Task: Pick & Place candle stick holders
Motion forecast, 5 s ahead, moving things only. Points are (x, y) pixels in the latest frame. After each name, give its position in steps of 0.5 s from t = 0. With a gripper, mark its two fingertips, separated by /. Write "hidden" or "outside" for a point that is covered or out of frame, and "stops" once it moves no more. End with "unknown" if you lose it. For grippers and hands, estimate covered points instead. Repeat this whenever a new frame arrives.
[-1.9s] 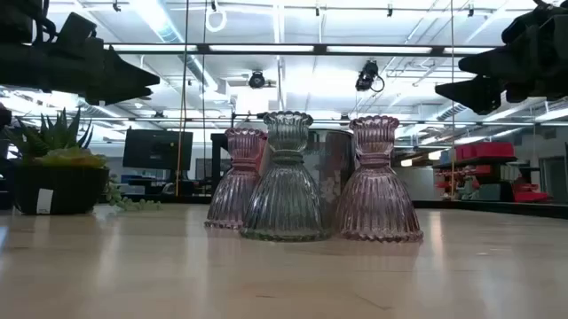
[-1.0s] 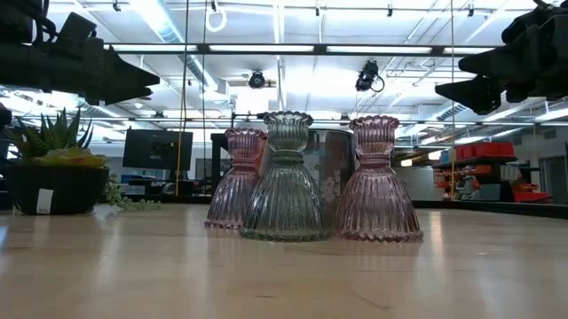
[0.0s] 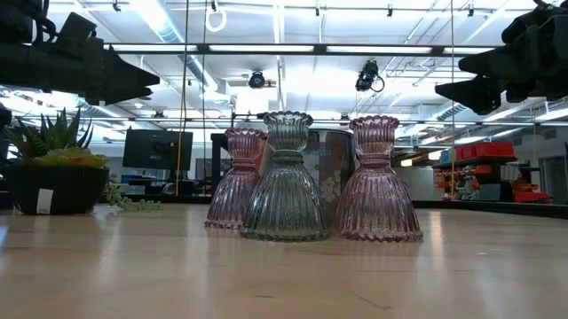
robot's right gripper: (456, 67)/(435, 90) (451, 57)/(434, 84) (442, 43)/(446, 73) outside/(460, 25) outside/(372, 6) (341, 101)/(351, 107) (340, 135)/(353, 141) (335, 147)/(349, 154) (335, 150)/(350, 156) (336, 150)/(350, 156) (333, 158)/(345, 165)

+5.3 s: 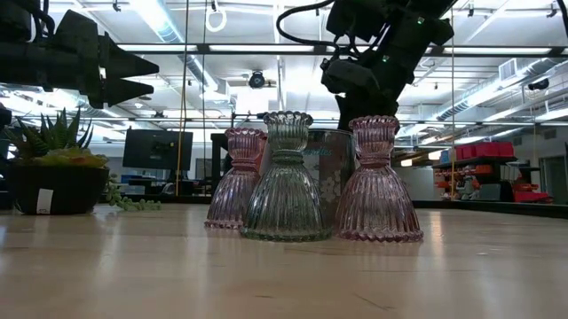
dark glass candle jar: hidden hidden (335, 140) (327, 61) (316, 84) (309, 97) (303, 110) (299, 118) (299, 120) (297, 123) (298, 124)
robot's right gripper: (338, 161)/(342, 164) (342, 163)/(342, 163) (336, 118)/(336, 118) (333, 48)/(333, 48) (324, 72)/(324, 72) (313, 100)/(313, 100) (309, 107)/(309, 107) (307, 107)/(307, 107) (306, 111)/(306, 111) (307, 115)/(307, 115) (306, 114)/(308, 115)

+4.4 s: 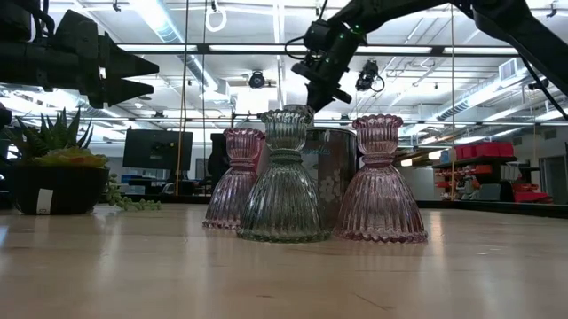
pink ribbed glass candlestick holder: (380, 183) (380, 183) (380, 183) (380, 183) (380, 183) (380, 183) (380, 183) (380, 183) (379, 183) (378, 183) (393, 150)
robot's right gripper: (307, 115)/(307, 115) (306, 114)/(308, 115) (300, 111)/(304, 113) (300, 76)/(306, 82) (311, 22)/(316, 41) (385, 5)/(385, 21) (486, 93)/(486, 101) (432, 160)/(436, 169) (375, 135)/(385, 147) (347, 157)/(365, 167) (345, 167)/(353, 172)

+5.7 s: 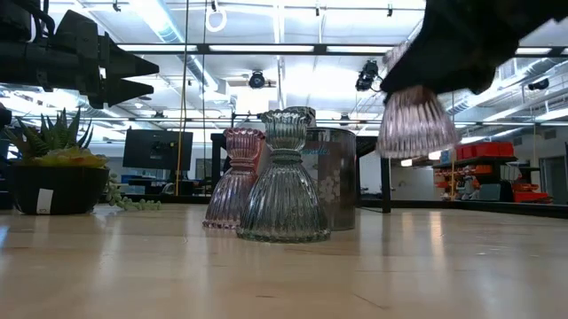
pink ribbed glass candlestick holder: (414, 105) (401, 60) (377, 59) (356, 88) (346, 109) (344, 116) stops
robot's right gripper: (381, 90)/(386, 99) (381, 35)/(386, 42) (355, 54)/(361, 57) (341, 81)/(347, 85) (327, 108)/(333, 111) (328, 112)/(333, 115) (328, 113)/(334, 116) (329, 113)/(337, 116) (329, 109)/(341, 113) (337, 85)/(351, 93) (363, 40)/(367, 65)

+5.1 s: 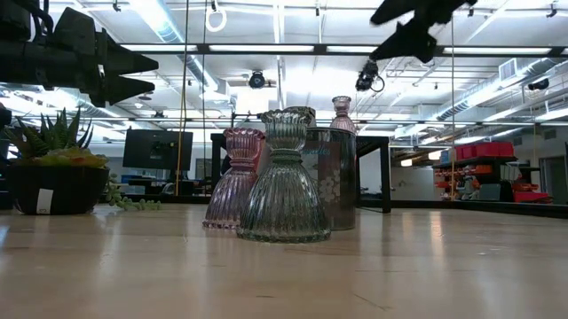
floral printed candle jar: (318, 179) (318, 179) (318, 179) (327, 179) (336, 179) (333, 135) (327, 79) (334, 55) (351, 51) (362, 54) (354, 78)
robot's right gripper: (370, 26)/(371, 58) (364, 85)/(374, 112) (334, 136)/(351, 151) (334, 146)/(344, 154) (341, 151)/(341, 151) (328, 115)/(328, 115) (318, 52)/(318, 52) (349, 11)/(349, 11) (374, 15)/(374, 15) (376, 43)/(376, 43) (360, 86)/(360, 86)

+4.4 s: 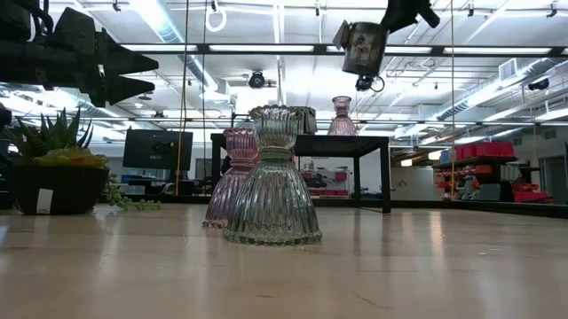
floral printed candle jar: (364, 49) (355, 73) (347, 97) (338, 117) (336, 119) (335, 122) stops
robot's left gripper: (155, 86)/(158, 65) (155, 86)/(158, 66) (155, 86)/(158, 66) (154, 86)/(158, 66) (154, 86)/(158, 66) (154, 86)/(158, 66) (154, 87)/(158, 66) (154, 86)/(158, 66) (154, 86)/(158, 66) (153, 85)/(157, 55) (166, 32)/(176, 0)
robot's right gripper: (376, 37)/(376, 37) (363, 77)/(363, 77) (347, 105)/(347, 105) (345, 107)/(345, 107) (345, 110)/(345, 110) (342, 114)/(342, 114) (340, 113)/(342, 114) (340, 80)/(344, 84) (343, 22)/(344, 31) (344, 16)/(345, 25) (344, 15)/(345, 25)

